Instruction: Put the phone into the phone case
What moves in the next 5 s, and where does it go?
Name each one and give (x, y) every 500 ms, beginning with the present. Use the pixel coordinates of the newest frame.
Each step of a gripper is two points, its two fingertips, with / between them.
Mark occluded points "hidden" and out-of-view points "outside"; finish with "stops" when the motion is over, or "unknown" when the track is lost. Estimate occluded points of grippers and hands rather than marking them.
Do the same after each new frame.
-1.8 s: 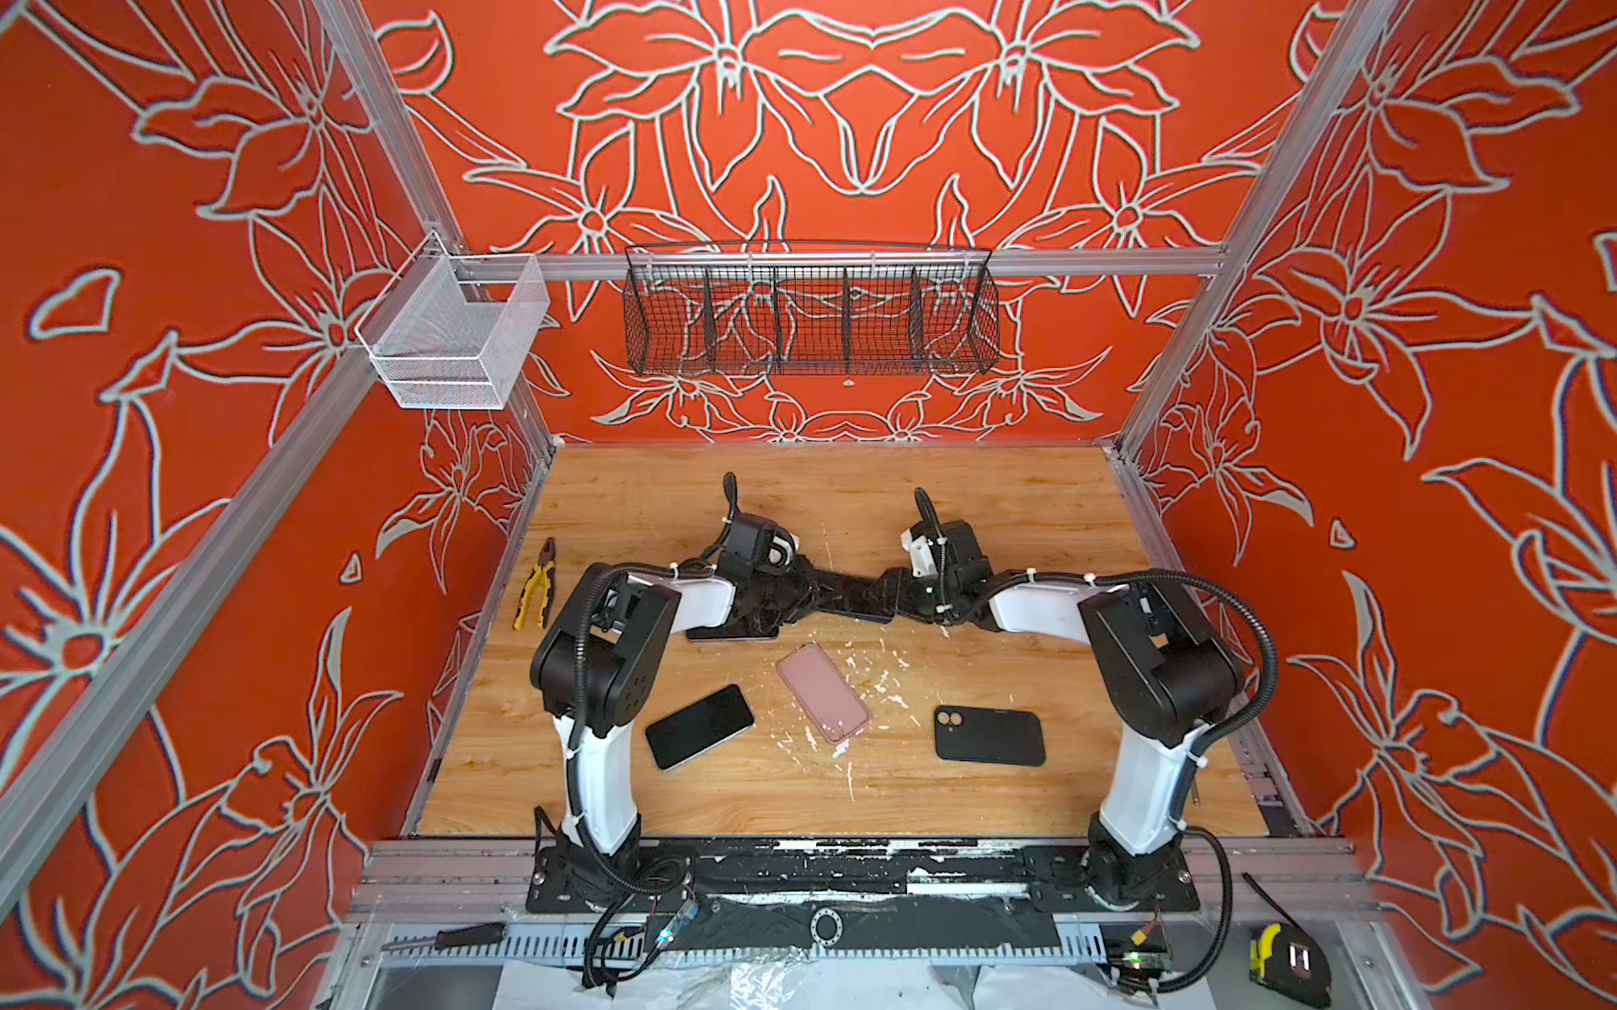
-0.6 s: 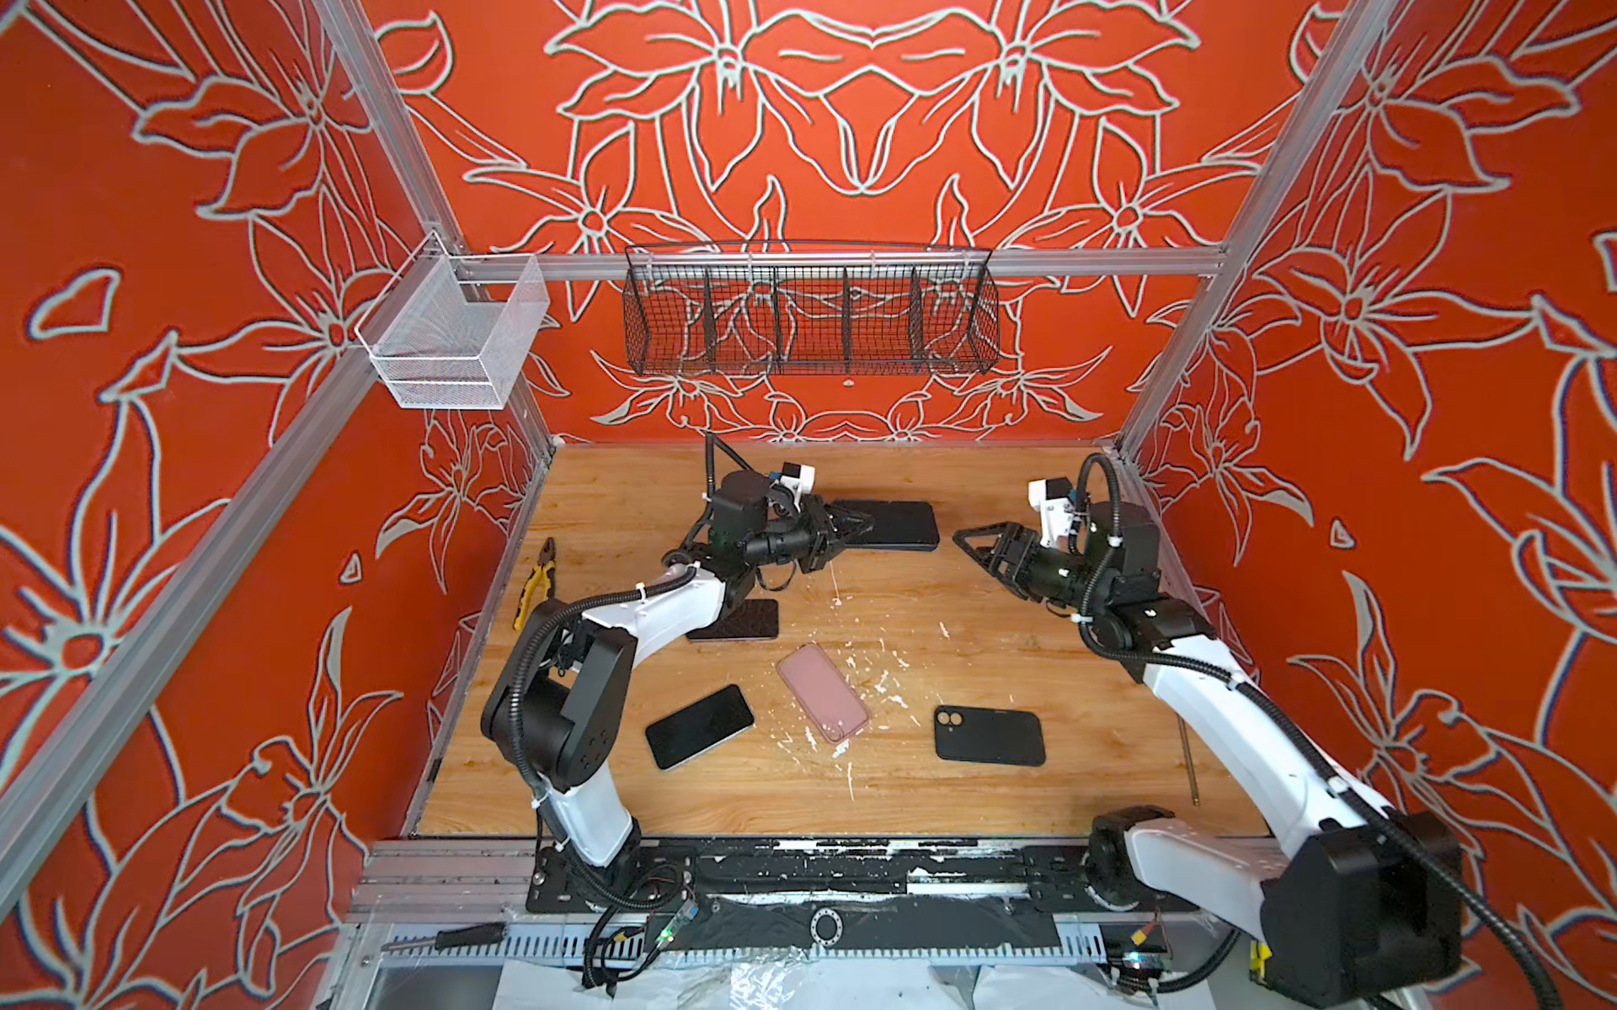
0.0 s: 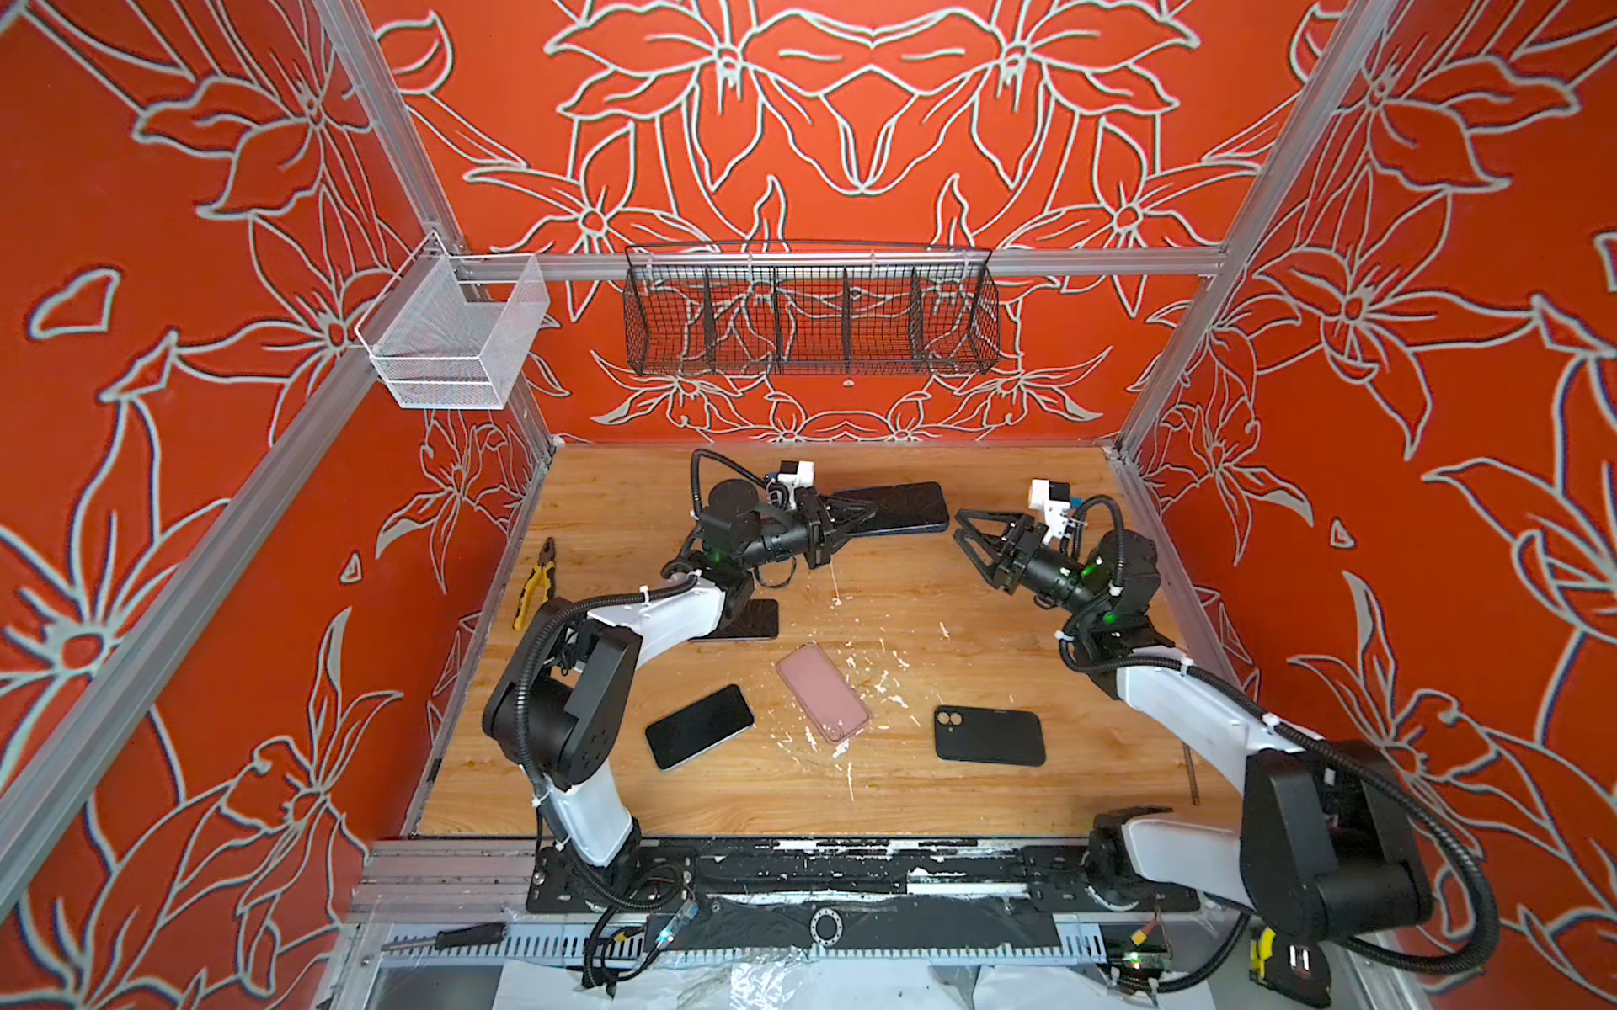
black phone in dark case: (889, 510) (892, 511) (894, 512) (894, 517) (899, 523) (904, 532) (911, 543) (916, 549) (919, 550) stops
robot's left gripper: (875, 515)/(876, 511) (880, 516)/(881, 511) (881, 518)/(882, 514) (881, 523)/(882, 519) (881, 529)/(882, 525) (890, 538)/(891, 534) (892, 542)/(893, 539) (898, 549)/(899, 546) stops

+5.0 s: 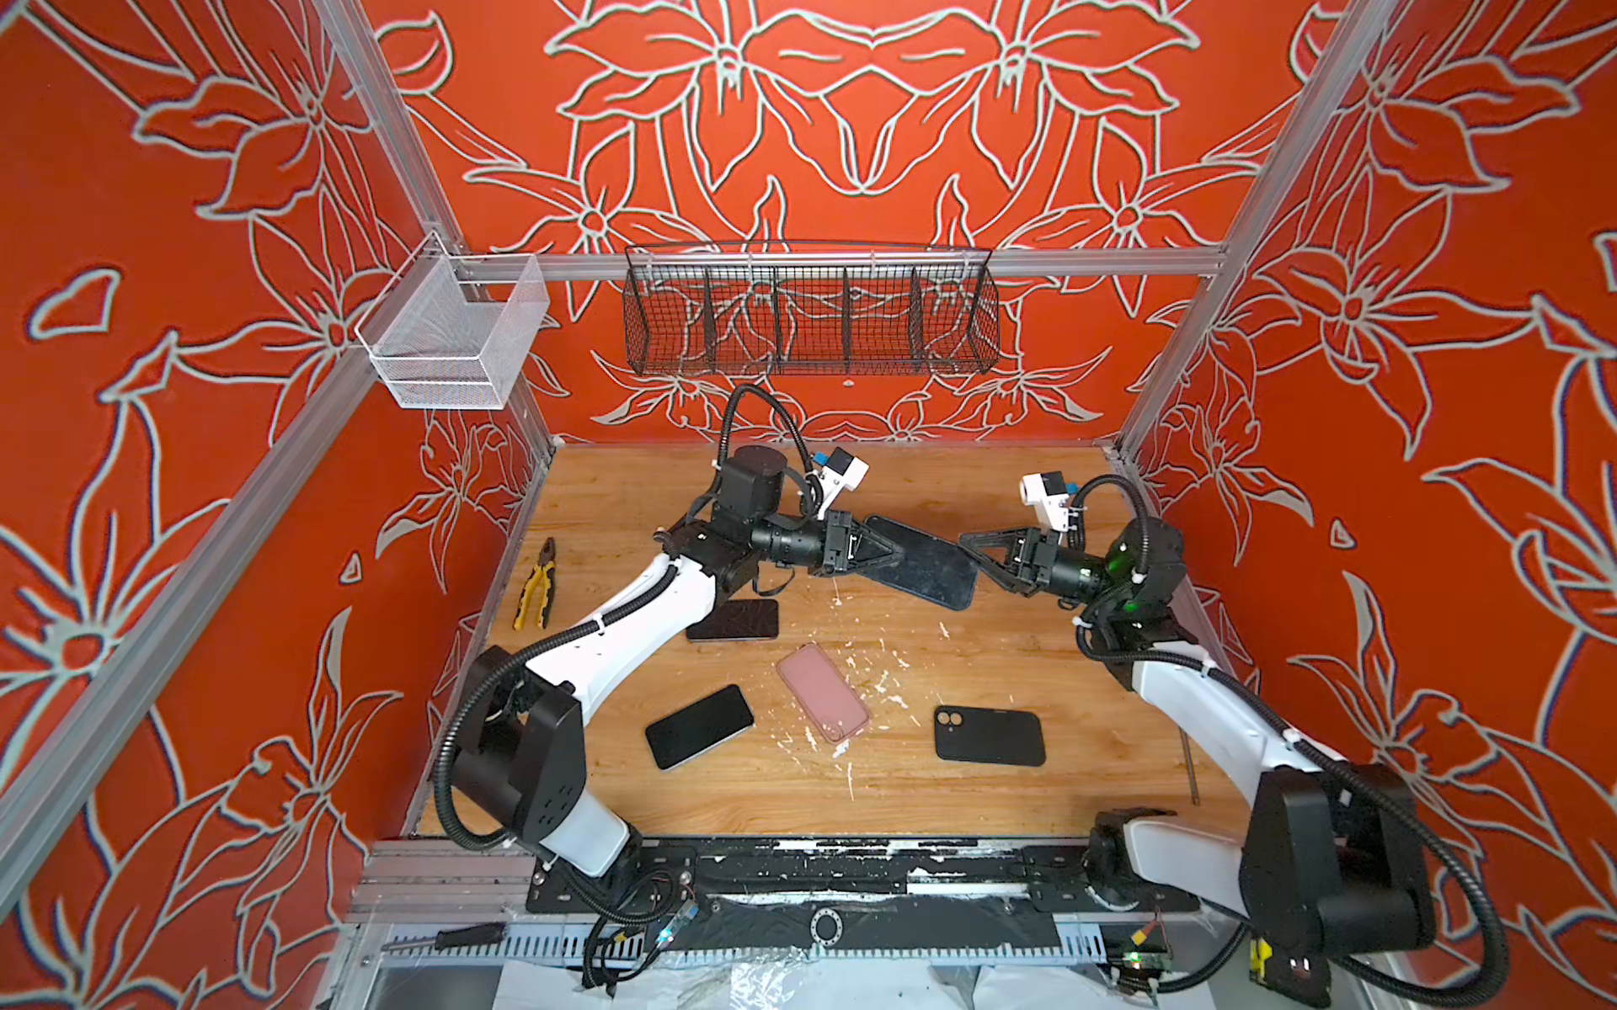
black phone in dark case: (917, 563) (917, 561) (920, 561) (920, 561) (924, 555) (927, 533) (922, 503) (910, 514) (901, 528) (892, 550) (892, 553)
robot's left gripper: (900, 557)/(902, 556) (902, 553)/(904, 552) (903, 552)/(905, 551) (902, 552)/(904, 551) (908, 550)/(910, 550) (910, 524)/(915, 517) (921, 510)/(925, 501) (913, 500)/(914, 497) (899, 496)/(901, 495) (900, 539)/(902, 538) (902, 540)/(903, 539)
robot's right gripper: (960, 540)/(958, 546) (958, 542)/(955, 548) (948, 547)/(944, 552) (947, 550)/(946, 551) (948, 552)/(946, 553) (950, 530)/(949, 531) (945, 503)/(944, 505) (940, 517)/(939, 519) (956, 522)/(952, 528) (941, 547)/(940, 548) (913, 562)/(912, 562)

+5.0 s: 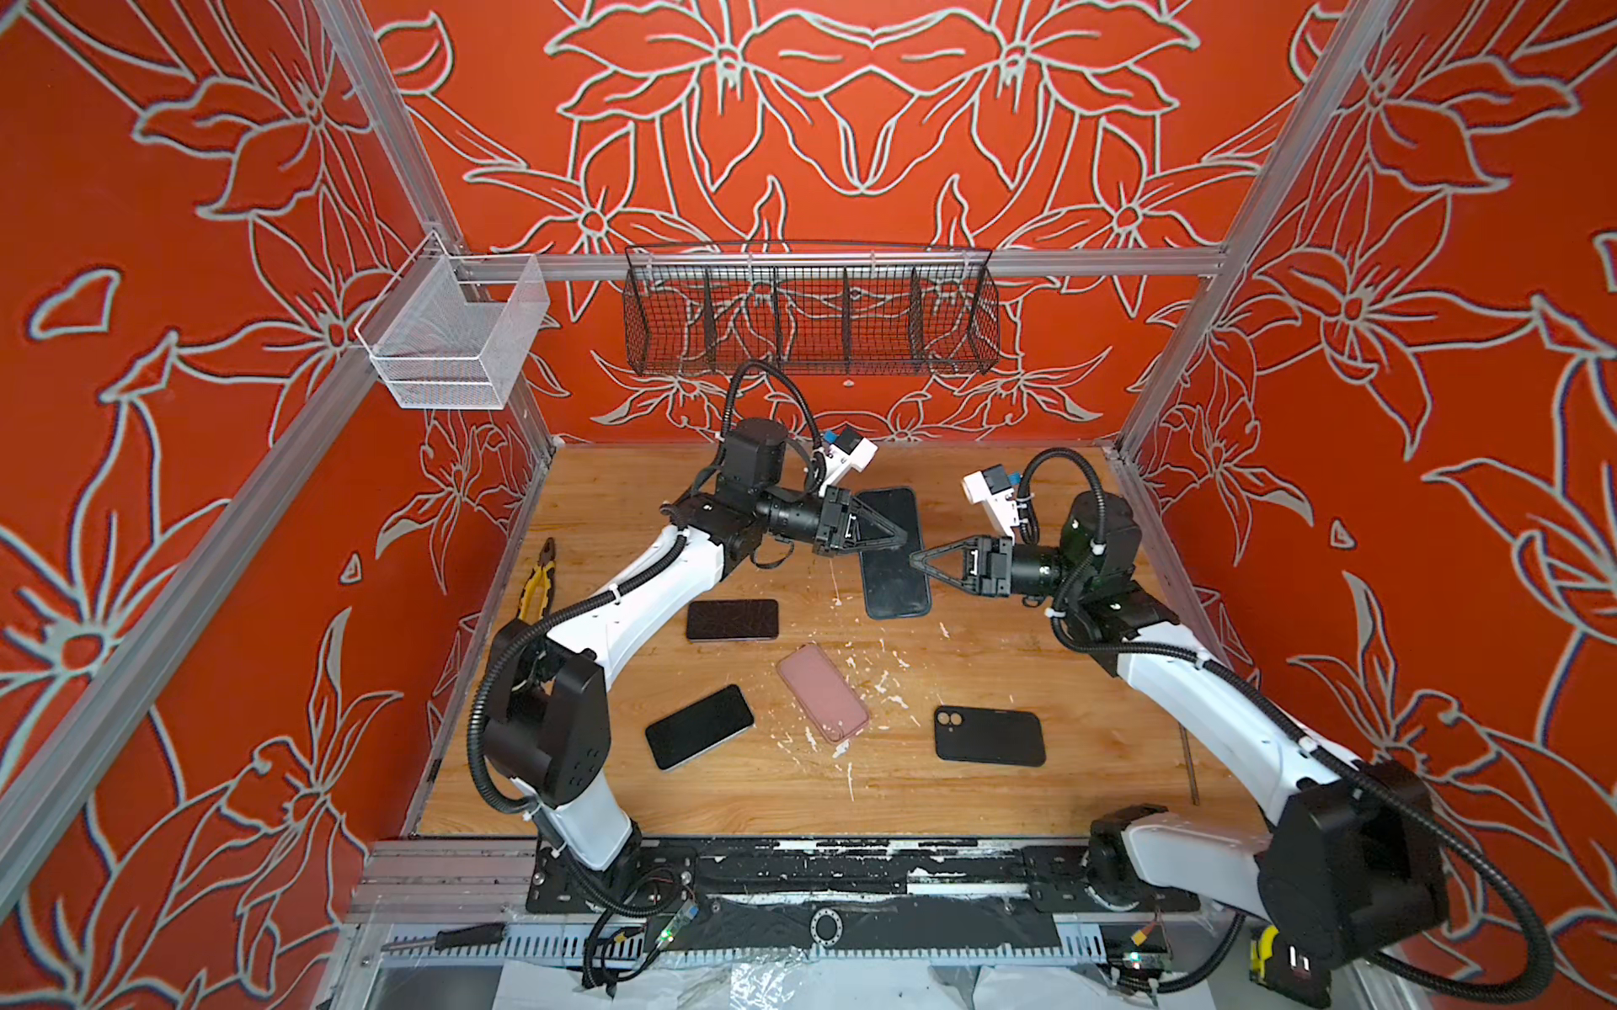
black phone in dark case: (892, 553) (889, 540) (889, 540) (888, 534) (884, 518) (889, 550) (896, 558) (903, 566) (909, 569) stops
robot's left gripper: (902, 540)/(903, 539) (900, 527)/(901, 526) (899, 526)/(900, 525) (896, 521)/(897, 520) (893, 505)/(894, 504) (900, 537)/(901, 536) (883, 519)/(895, 507) (786, 513)/(828, 499) (747, 534)/(797, 528) stops

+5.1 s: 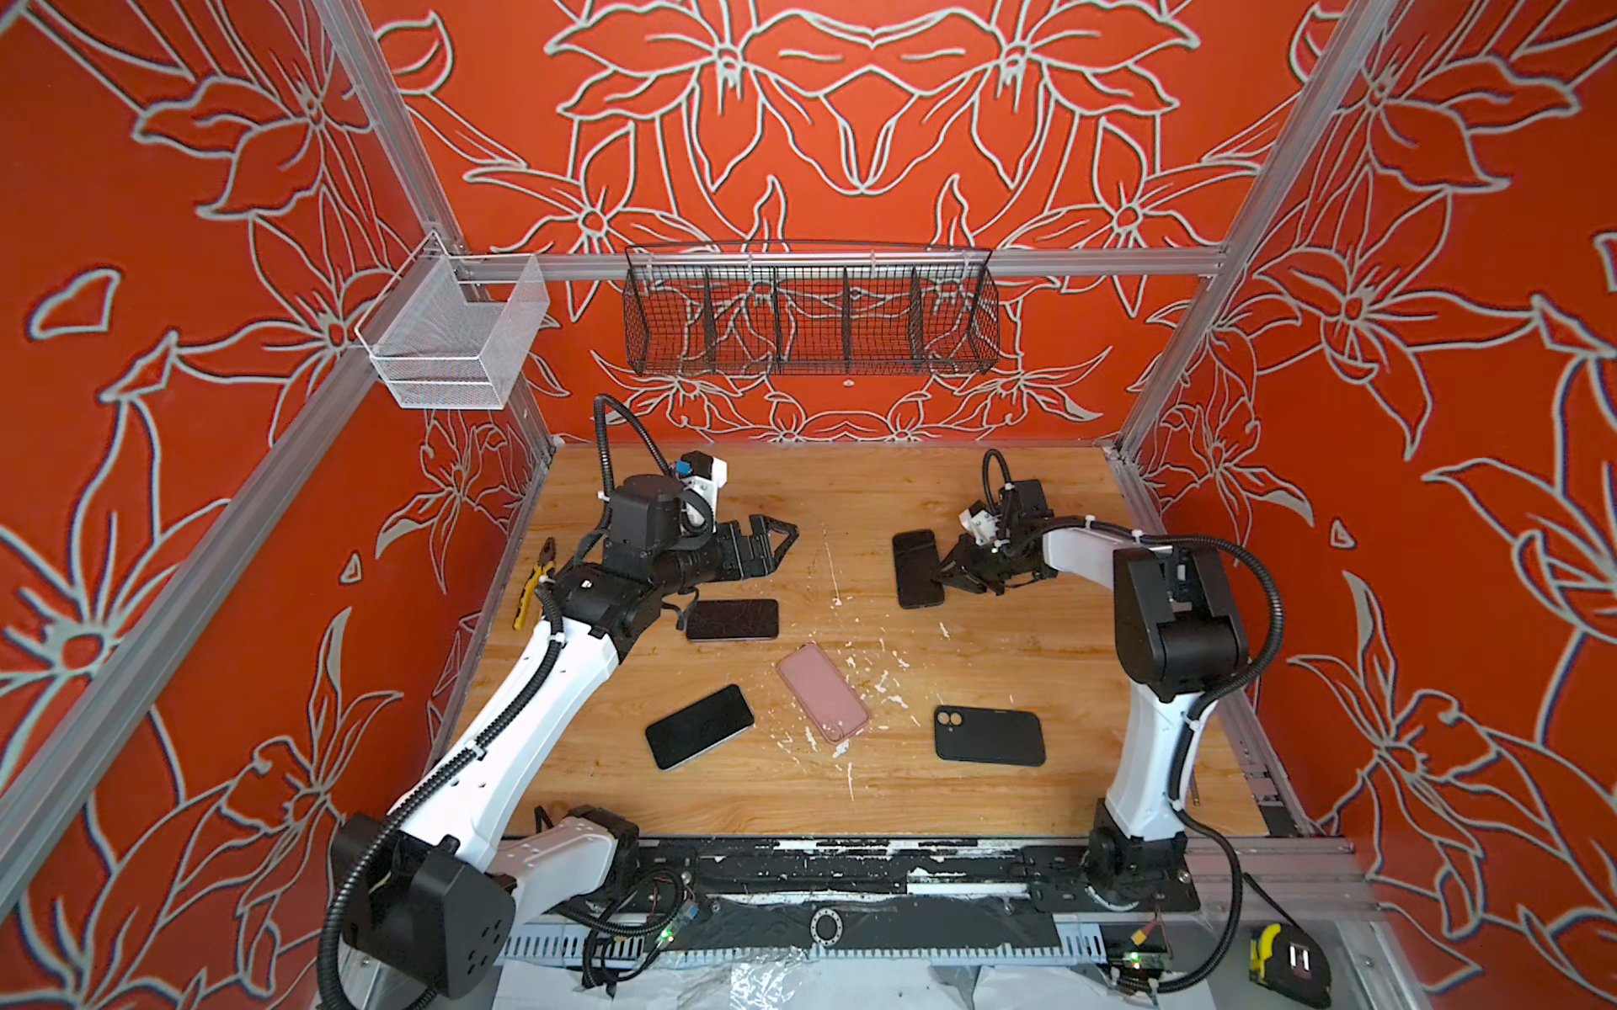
robot's left gripper: (743, 538)/(793, 532) (725, 557)/(778, 544) (711, 629)/(762, 614) (712, 680)/(763, 660) (718, 675)/(768, 654) (721, 675)/(770, 654) (705, 665)/(757, 640) (653, 632)/(692, 589) (677, 626)/(710, 583) (695, 620)/(728, 580) (710, 606)/(734, 575)
robot's right gripper: (933, 574)/(941, 578) (949, 567)/(968, 576) (949, 606)/(974, 604) (961, 686)/(989, 683) (938, 729)/(966, 724) (921, 738)/(943, 736) (902, 711)/(923, 708) (784, 633)/(807, 632) (772, 621)/(794, 624) stops

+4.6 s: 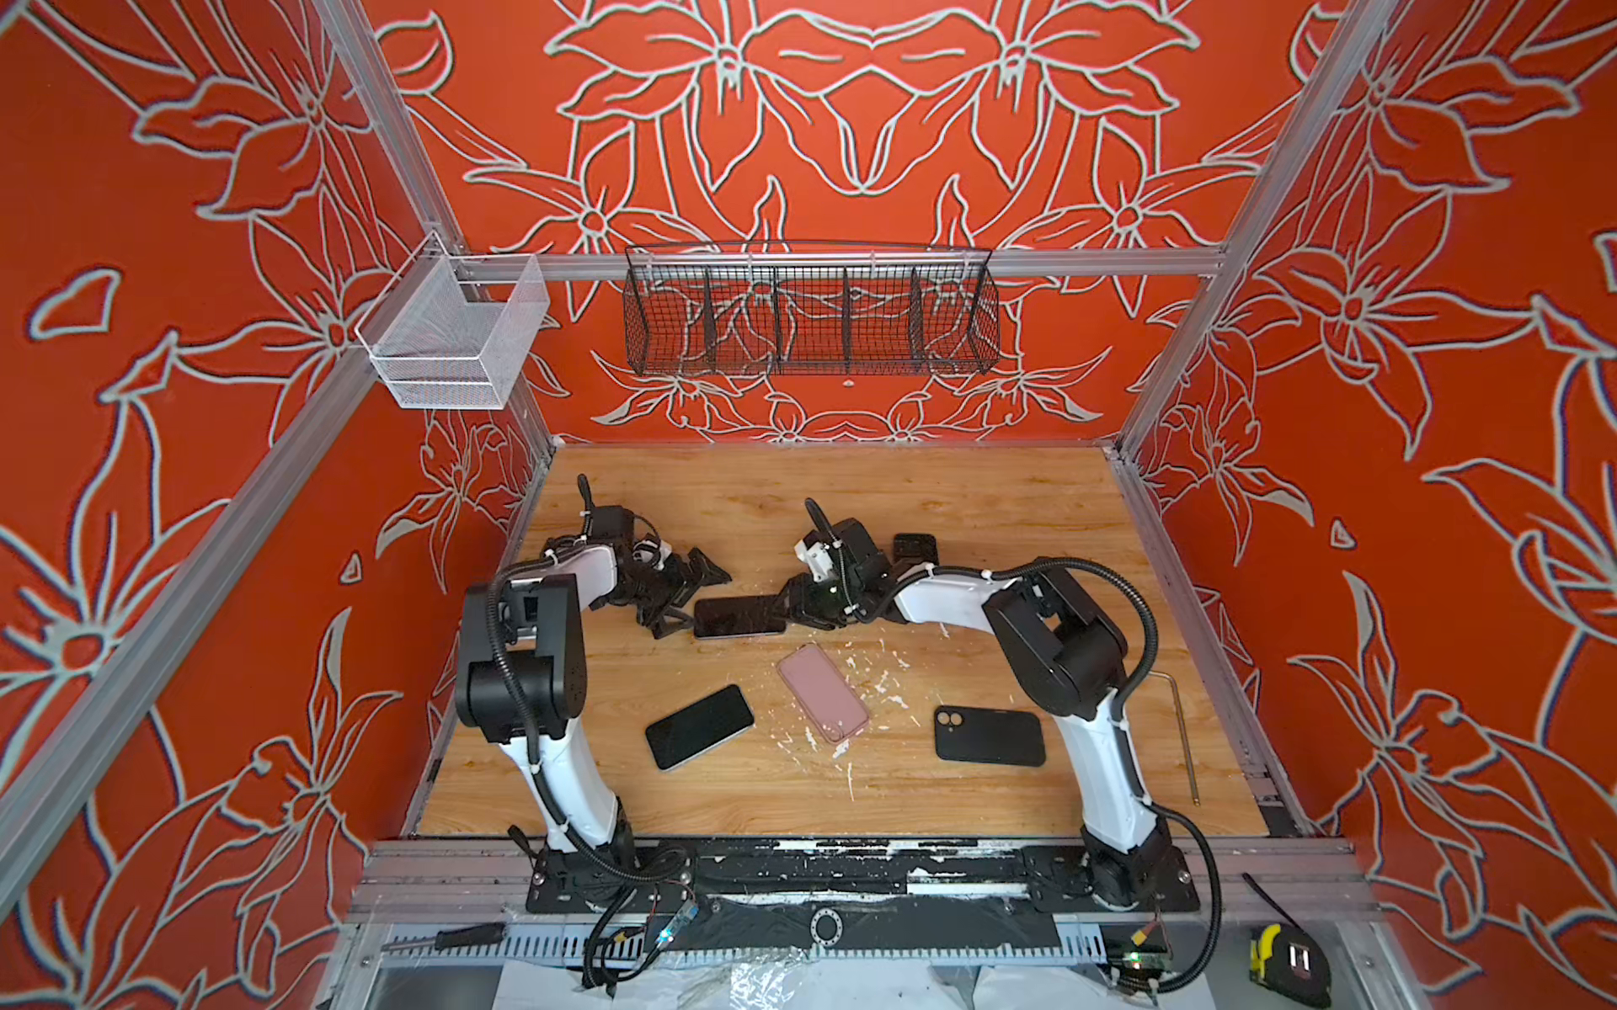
black phone: (740, 616) (741, 608) (743, 600) (743, 598) (749, 570) (814, 549) (877, 540) (905, 543) (915, 544) (931, 542) (990, 552)
robot's left gripper: (697, 619)/(730, 580) (716, 597)/(739, 568) (729, 591)/(742, 575) (730, 597)/(733, 594) (734, 581)/(736, 578) (790, 536)/(792, 534) (851, 535)/(852, 533) (879, 543)/(880, 540) (890, 545)/(891, 542) (881, 550)/(894, 529) (826, 580)/(864, 571)
robot's right gripper: (766, 612)/(785, 618) (766, 610)/(784, 616) (765, 610)/(782, 616) (765, 609)/(782, 615) (804, 596)/(822, 604) (926, 540)/(938, 552) (949, 554)/(951, 570) (947, 549)/(945, 561) (946, 546)/(946, 549) (948, 546)/(948, 548) (1023, 546)/(1023, 549)

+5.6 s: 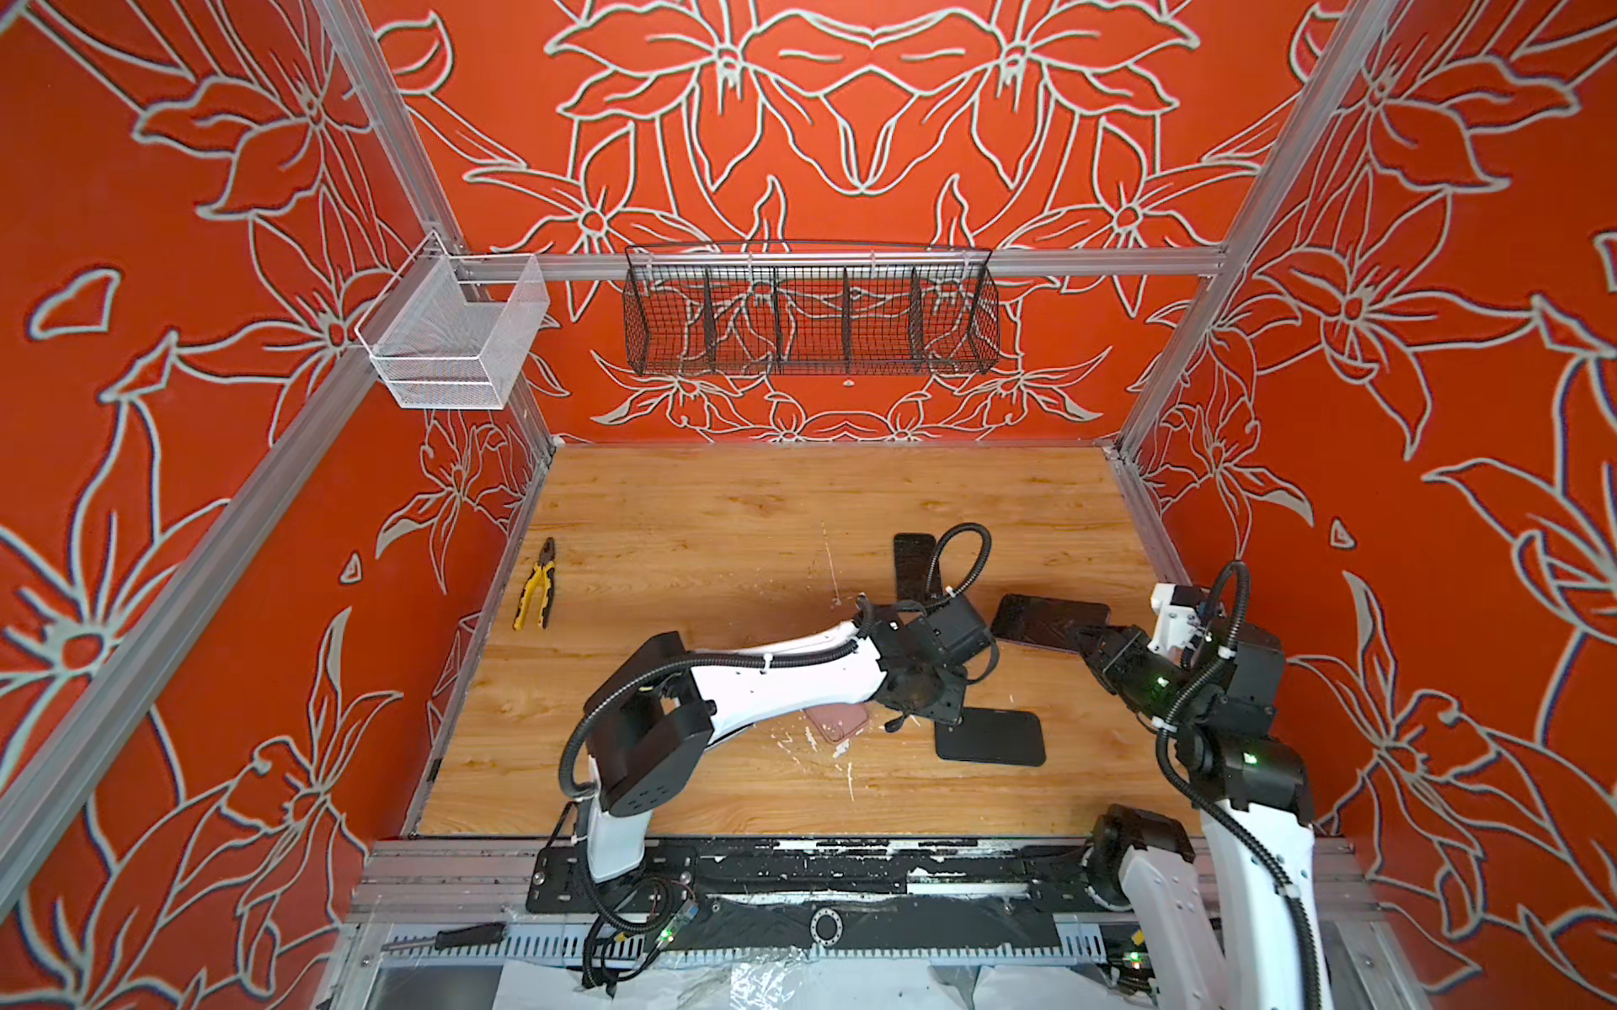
black phone: (1048, 621) (1056, 623) (1063, 625) (1065, 625) (1049, 621) (1011, 640) (972, 653) (933, 660) (916, 652) stops
black phone case: (988, 735) (987, 735) (986, 735) (976, 736) (929, 695) (905, 677) stops
robot's left gripper: (919, 695)/(953, 703) (923, 729)/(945, 735) (928, 736)/(938, 739) (926, 728)/(927, 728) (869, 685)/(870, 685) (844, 671)/(846, 672) (812, 638)/(840, 633) (837, 639)/(873, 628) (835, 659)/(869, 645) (845, 662)/(878, 645) (848, 663)/(880, 645)
robot's right gripper: (1071, 626)/(1074, 629) (1085, 630)/(1088, 633) (1086, 631)/(1089, 634) (1087, 631)/(1089, 634) (1073, 622)/(1075, 624) (1040, 638)/(1042, 641) (996, 650)/(999, 652) (948, 660)/(952, 661) (932, 650)/(935, 652) stops

